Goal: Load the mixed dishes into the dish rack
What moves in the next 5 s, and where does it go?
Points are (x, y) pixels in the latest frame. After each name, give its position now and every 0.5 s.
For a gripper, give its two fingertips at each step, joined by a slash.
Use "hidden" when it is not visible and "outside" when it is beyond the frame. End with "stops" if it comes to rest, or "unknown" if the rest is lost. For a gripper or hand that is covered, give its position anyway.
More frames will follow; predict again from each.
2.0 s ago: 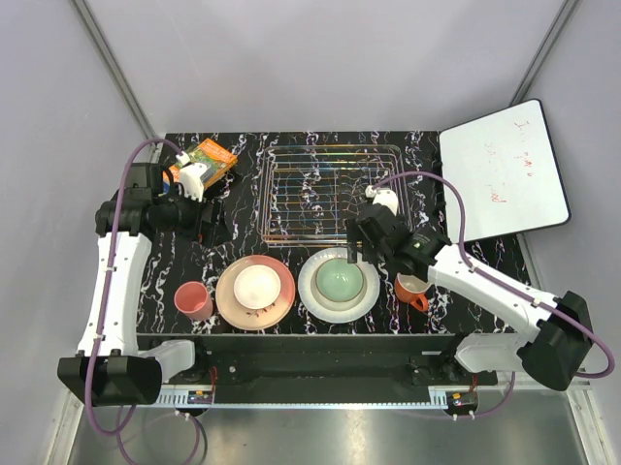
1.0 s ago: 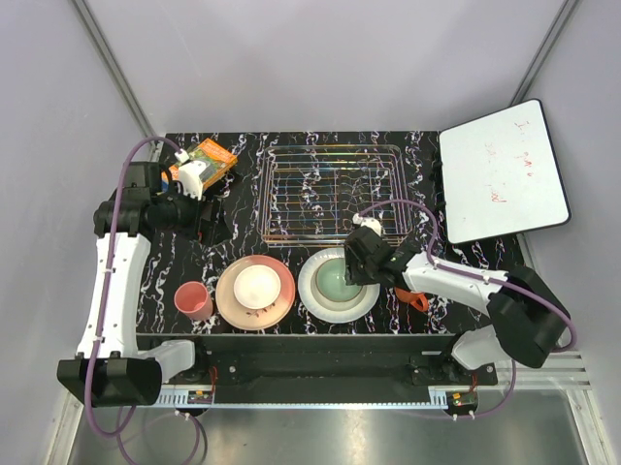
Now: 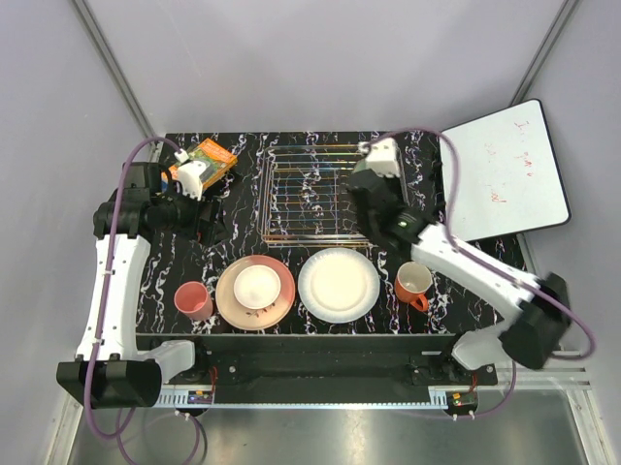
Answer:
green bowl: (374, 178) (384, 171) (388, 169) (384, 174) (383, 178) (383, 178) (383, 178) hidden (383, 178) stops
robot's left gripper: (200, 221)/(229, 234) (194, 221)/(224, 235) (194, 223)/(224, 237) (195, 224)/(225, 239) (195, 226)/(225, 241) (195, 225)/(224, 241) (202, 220)/(230, 233) (193, 180)/(224, 190) (184, 189)/(215, 197) (188, 199)/(218, 207) (191, 206)/(221, 214)
robot's right gripper: (398, 180)/(398, 180) (391, 159)/(391, 159) (397, 166)/(397, 166) (396, 166)/(396, 166) (381, 171)/(386, 169) (367, 167)/(383, 159) (299, 176)/(330, 161) (353, 130)/(417, 131) (304, 147)/(354, 132) (276, 270)/(305, 250) (273, 285)/(295, 268)

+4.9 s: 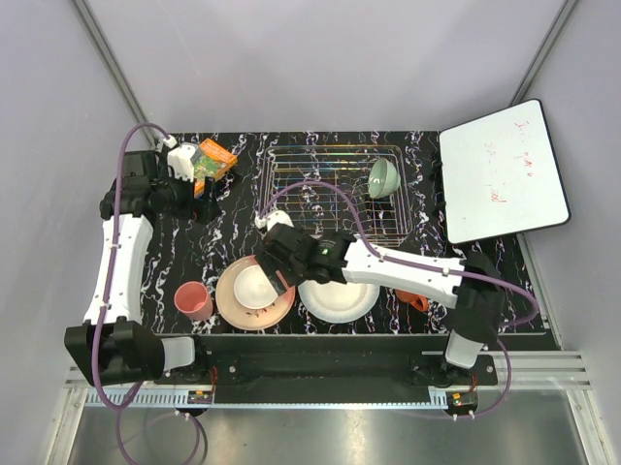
orange bowl with white inside: (257, 287) (257, 287) (257, 287) hidden hidden hidden (388, 210) stops
robot's left gripper: (190, 203)/(220, 211) (191, 206)/(221, 214) (191, 209)/(221, 218) (191, 209)/(221, 218) (192, 209)/(221, 218) (193, 212)/(222, 220) (195, 215)/(223, 223) stops
robot's right gripper: (278, 282)/(302, 264) (266, 282)/(284, 268) (272, 294)/(284, 284) (273, 288)/(274, 288) (305, 244)/(306, 244) (400, 212)/(401, 212) (416, 206)/(417, 206) (408, 206)/(409, 206) (395, 213)/(412, 209) (384, 224)/(412, 227) (355, 287)/(376, 282)

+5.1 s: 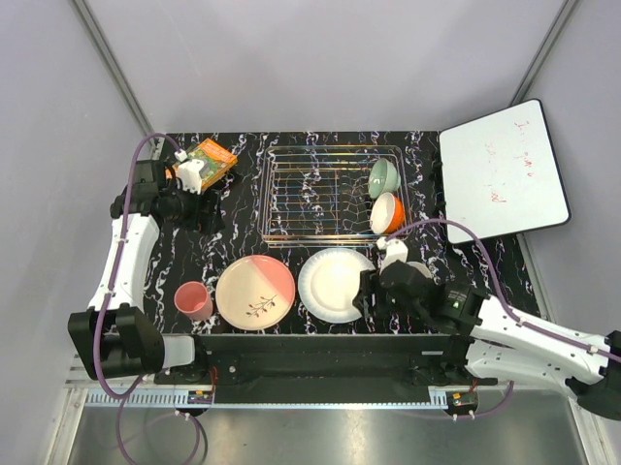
white plate: (339, 285) (339, 285) (338, 285) (332, 284) (320, 289) (317, 291) (316, 293) (325, 284) (331, 281) (331, 214) (351, 147)
robot's left gripper: (196, 217)/(224, 226) (195, 217)/(223, 226) (195, 217)/(223, 226) (193, 208)/(222, 218) (193, 208)/(221, 218) (193, 210)/(221, 220) (193, 210)/(221, 221) (195, 212)/(223, 221) (202, 211)/(229, 219) (219, 199)/(245, 208) (239, 199)/(264, 207)
robot's right gripper: (354, 303)/(374, 297) (359, 321)/(385, 318) (357, 297)/(384, 301) (349, 303)/(372, 305) (346, 298)/(358, 298) (340, 292)/(344, 292) (344, 285)/(349, 285) (348, 269)/(348, 269) (350, 264)/(350, 264) (348, 203)/(348, 203) (354, 141)/(354, 141)

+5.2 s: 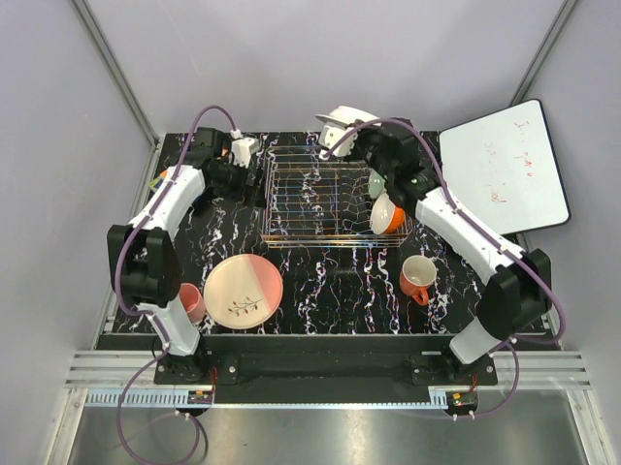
green bowl: (383, 178) (383, 178) (383, 178) (383, 182) (386, 189) (388, 194) stops
orange bowl with white inside: (387, 213) (387, 213) (387, 213) (386, 216) (386, 224) (386, 229) (386, 232) stops
white plate: (357, 126) (347, 131) (349, 131) (349, 135) (355, 142) (362, 150) (368, 156) (369, 158) (368, 163) (366, 168) (364, 170)
robot's left gripper: (242, 198)/(266, 206) (242, 205)/(265, 212) (250, 205)/(270, 212) (263, 212)/(270, 214) (264, 213)/(269, 216) (265, 213)/(270, 215) (263, 212)/(271, 217) (260, 212)/(274, 221) stops
robot's right gripper: (356, 121)/(356, 121) (341, 129)/(341, 129) (346, 127)/(346, 127) (347, 135)/(347, 135) (352, 135)/(352, 135) (359, 148)/(359, 148) (371, 148)/(371, 148) (370, 150)/(370, 150) (367, 156)/(367, 156) (363, 163)/(363, 163) (361, 169)/(363, 161)

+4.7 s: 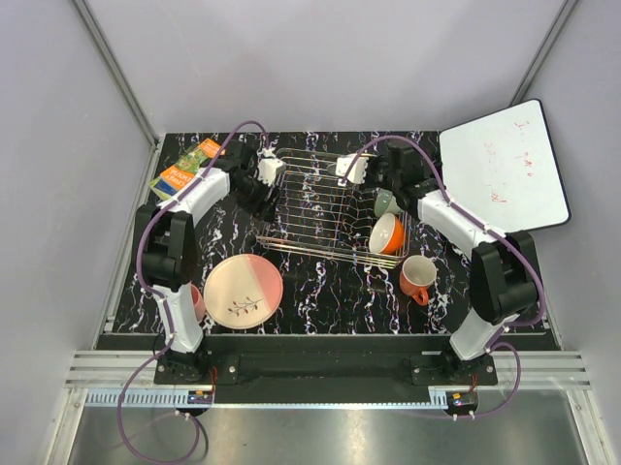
robot's left gripper: (258, 212)/(273, 221) (257, 211)/(273, 221) (247, 194)/(270, 210) (221, 218)/(242, 242) (209, 261)/(226, 281) (208, 260)/(224, 276) (219, 262)/(227, 270) (225, 268)/(225, 268) (226, 269)/(226, 269) (233, 260)/(233, 260) (240, 255)/(240, 255)
robot's right gripper: (363, 163)/(363, 163) (360, 176)/(365, 155) (368, 163)/(382, 130) (371, 150)/(405, 124) (304, 257)/(324, 232) (291, 282)/(309, 259) (290, 286)/(307, 264) (290, 290)/(308, 266) (283, 291)/(300, 265) (272, 286)/(288, 260) (270, 287)/(284, 262)

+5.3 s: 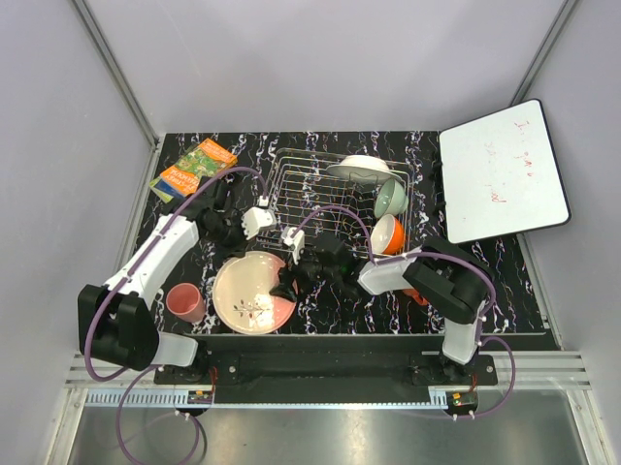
cream and pink plate: (254, 293) (255, 293) (257, 290) (272, 271) (302, 236) (336, 204) (353, 194) (358, 197) (356, 199) (354, 204) (350, 206)
robot's left gripper: (244, 255)/(244, 255) (246, 255)/(246, 255) (241, 239)/(251, 263) (217, 189)/(240, 209) (215, 187)/(239, 200) (219, 201)/(241, 212) stops
robot's right gripper: (271, 292)/(282, 270) (275, 287)/(278, 281) (274, 284)/(275, 283) (293, 267)/(294, 265) (320, 232)/(321, 229) (354, 200)/(355, 197) (364, 195)/(365, 192) (369, 200)/(370, 197) (362, 202)/(363, 199) (359, 206)/(362, 196) (366, 207)/(374, 189)

